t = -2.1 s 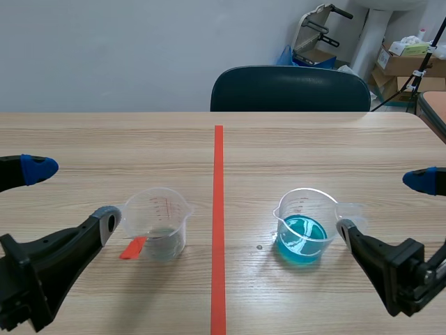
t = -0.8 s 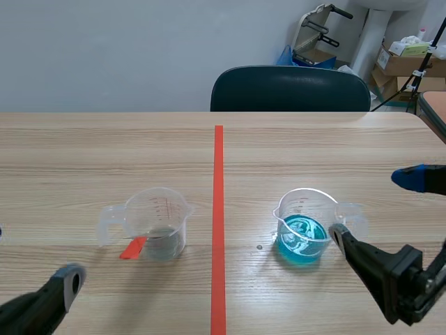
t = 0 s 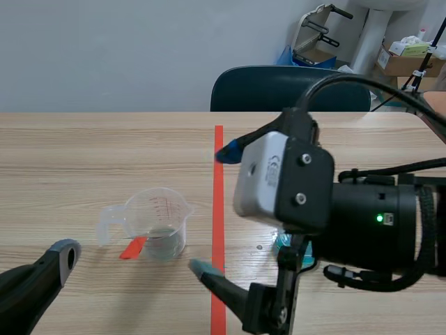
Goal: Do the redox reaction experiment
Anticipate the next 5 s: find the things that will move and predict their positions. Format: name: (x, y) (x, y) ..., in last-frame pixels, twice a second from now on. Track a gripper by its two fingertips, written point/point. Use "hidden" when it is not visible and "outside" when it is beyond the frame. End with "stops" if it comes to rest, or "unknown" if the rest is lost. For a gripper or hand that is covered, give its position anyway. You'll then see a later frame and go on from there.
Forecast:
metal strip with red tape tab: (151, 244) (151, 241) (150, 238) (150, 235) (141, 201) (131, 166) (122, 131) (120, 117) (123, 124) stops
robot's right gripper: (201, 256)/(228, 161) (164, 275)/(182, 182) (128, 263)/(148, 172) (137, 223)/(143, 196) (140, 205)/(141, 203) (123, 150)/(124, 149) (102, 65)/(103, 63) (98, 42)/(99, 40) (102, 47)/(103, 45) stops

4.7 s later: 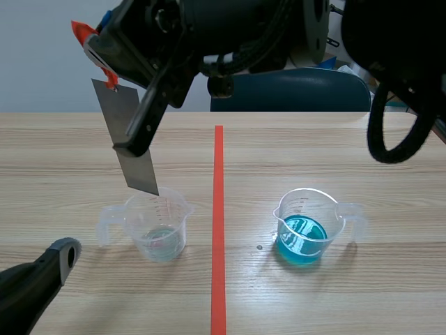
metal strip with red tape tab: (123, 123) (123, 124) (123, 124) (123, 124) (123, 124) (124, 123) (130, 121) (200, 119) (280, 122) (328, 139) (340, 131)
robot's right gripper: (102, 47)/(103, 45) (102, 47)/(103, 45) (102, 47)/(103, 45) (102, 47)/(103, 45) (102, 47)/(103, 45) (102, 47)/(103, 45) (103, 48)/(105, 47) (188, 39)/(189, 37) (282, 56)/(283, 55) (336, 85)/(337, 83) (368, 63)/(369, 61)

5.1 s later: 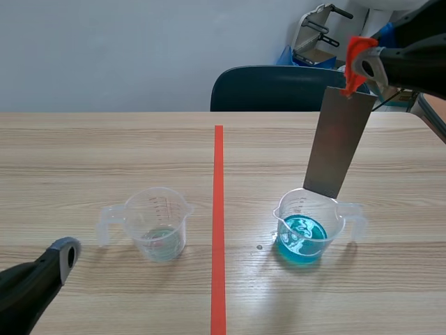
robot's left gripper: outside/(67, 242) outside/(67, 242) outside/(67, 242) outside/(67, 242) outside/(67, 242) outside/(67, 242) outside/(67, 242) outside/(67, 242) outside/(67, 242) (25, 178)/(79, 200) (178, 197)/(178, 197)

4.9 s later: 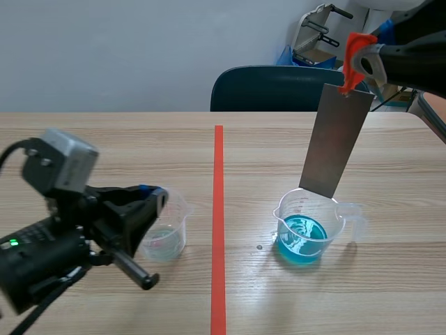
robot's left gripper: (150, 192)/(150, 192) (240, 179)/(240, 179) (279, 193)/(279, 193) (281, 193)/(281, 193) (231, 195)/(231, 195) (199, 213)/(254, 269) (193, 209)/(248, 262) stops

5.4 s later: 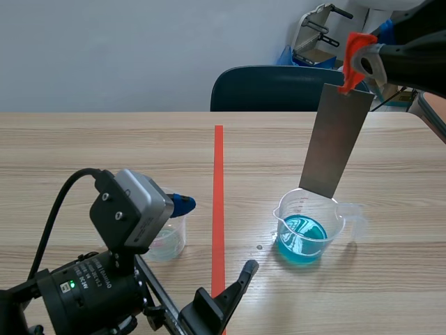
metal strip with red tape tab: (337, 126) (337, 126) (337, 126) (337, 131) (337, 137) (332, 167) (322, 198) stops
robot's right gripper: (365, 54)/(365, 52) (365, 54)/(365, 52) (365, 54)/(365, 52) (365, 54)/(366, 52) (361, 73)/(362, 71) (348, 122)/(348, 121) (337, 158)/(337, 157) (332, 157)/(333, 155) stops

